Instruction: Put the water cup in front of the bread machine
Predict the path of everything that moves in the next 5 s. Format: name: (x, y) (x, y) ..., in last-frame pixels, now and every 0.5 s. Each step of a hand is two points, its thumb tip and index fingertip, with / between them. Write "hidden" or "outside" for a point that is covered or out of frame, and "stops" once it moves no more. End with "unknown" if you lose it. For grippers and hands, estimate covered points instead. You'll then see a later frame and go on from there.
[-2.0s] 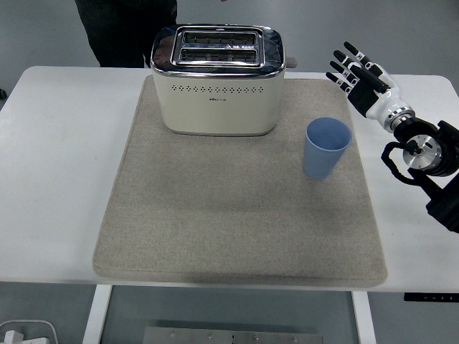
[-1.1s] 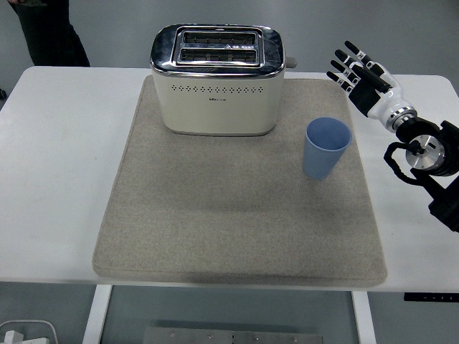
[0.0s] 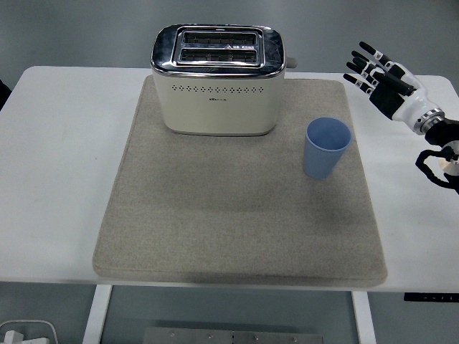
blue plastic cup: (326, 147) (326, 147) (326, 147) (326, 147) (326, 147) (326, 147) (326, 147) (323, 147) (321, 147) (320, 149) (315, 148)
black and white robot hand: (374, 75)/(361, 44) (386, 86)/(367, 47) (374, 98)/(372, 66) (372, 123)/(370, 84) (360, 141)/(357, 99) (340, 152)/(337, 109) (332, 155)/(329, 112) (321, 156)/(318, 113) (314, 157)/(311, 114) (311, 157)/(308, 116) (305, 154)/(302, 114)

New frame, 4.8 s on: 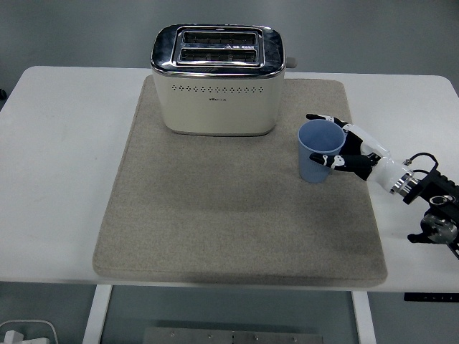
blue plastic cup: (319, 150) (307, 145) (277, 144) (242, 146) (215, 150) (218, 147) (218, 151) (219, 151) (216, 152) stops
black and white robot hand: (310, 156)/(307, 116) (298, 151)/(293, 111) (269, 151)/(261, 110) (233, 154)/(224, 112) (204, 159)/(197, 117) (205, 156)/(203, 115) (204, 161)/(203, 120) (205, 163)/(203, 120) (205, 164)/(203, 118) stops

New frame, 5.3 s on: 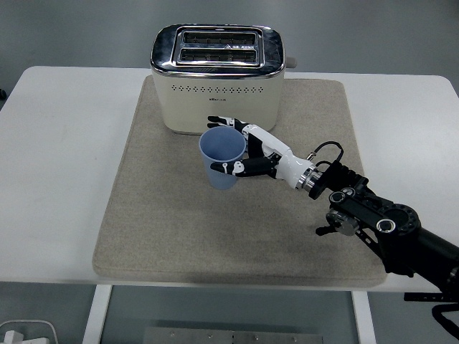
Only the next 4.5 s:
black and white robot hand: (211, 166)/(209, 118) (219, 164)/(215, 116) (228, 165)/(222, 117) (249, 161)/(242, 115) (275, 153)/(269, 109) (309, 126)/(310, 91) (333, 100)/(324, 69) (343, 75)/(336, 51) (359, 61)/(355, 41) (366, 59)/(366, 39)

